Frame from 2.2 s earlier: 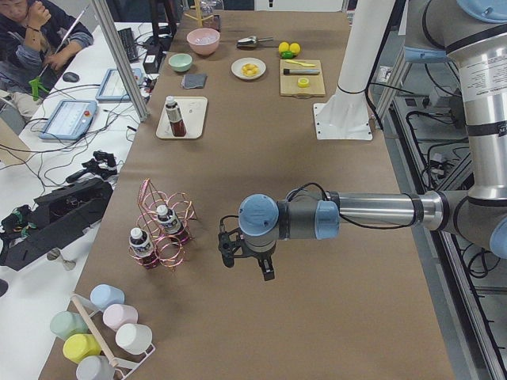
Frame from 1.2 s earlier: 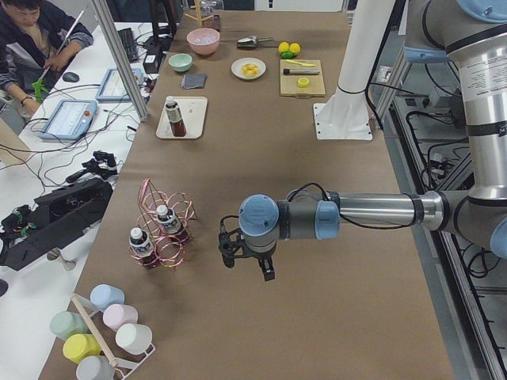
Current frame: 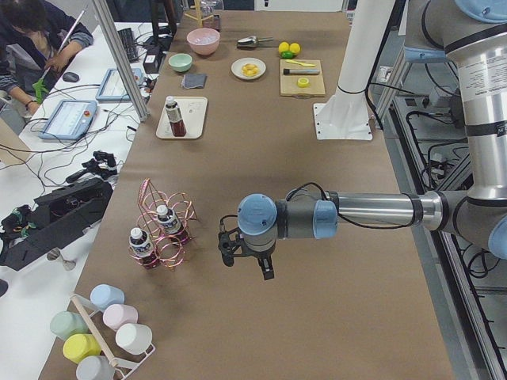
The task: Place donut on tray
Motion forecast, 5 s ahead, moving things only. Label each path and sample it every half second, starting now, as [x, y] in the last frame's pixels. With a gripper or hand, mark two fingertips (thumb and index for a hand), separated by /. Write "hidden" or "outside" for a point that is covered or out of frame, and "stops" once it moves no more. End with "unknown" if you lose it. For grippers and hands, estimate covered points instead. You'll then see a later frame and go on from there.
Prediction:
white plate: [248, 69] [248, 69] [248, 69] [248, 69] [248, 69] [247, 70] [239, 72] [221, 76] [204, 80] [192, 89] [182, 100]
yellow donut: [250, 70] [250, 70] [250, 70] [250, 70] [250, 70] [249, 71] [240, 73] [223, 78] [205, 82] [194, 91] [183, 101]
left gripper: outside outside [249, 31]/[251, 29] [248, 47]/[250, 45] [249, 58]/[250, 56] [250, 61]/[251, 59] [244, 64]/[245, 61] [229, 67]/[230, 65] [214, 71]/[216, 68] [205, 80]/[206, 78] [195, 90]/[198, 88]
hand on the left: [40, 105]/[37, 113] [40, 105]/[37, 113] [40, 105]/[36, 113] [40, 105]/[36, 113] [40, 105]/[36, 113] [40, 105]/[36, 113] [40, 100]/[38, 108] [40, 90]/[40, 96] [40, 79]/[43, 84] [37, 55]/[41, 53] [32, 28]/[38, 19]

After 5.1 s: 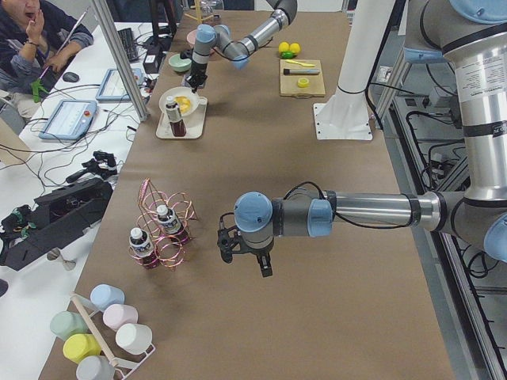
left gripper: [193, 93]/[196, 91] [197, 84]/[202, 82] [212, 60]/[215, 58] [227, 36]/[230, 34] [249, 19]/[251, 17] outside outside outside outside outside outside
hand on the left: [31, 21]/[37, 11] [34, 36]/[39, 30] [36, 64]/[41, 64] [39, 90]/[44, 95] stops

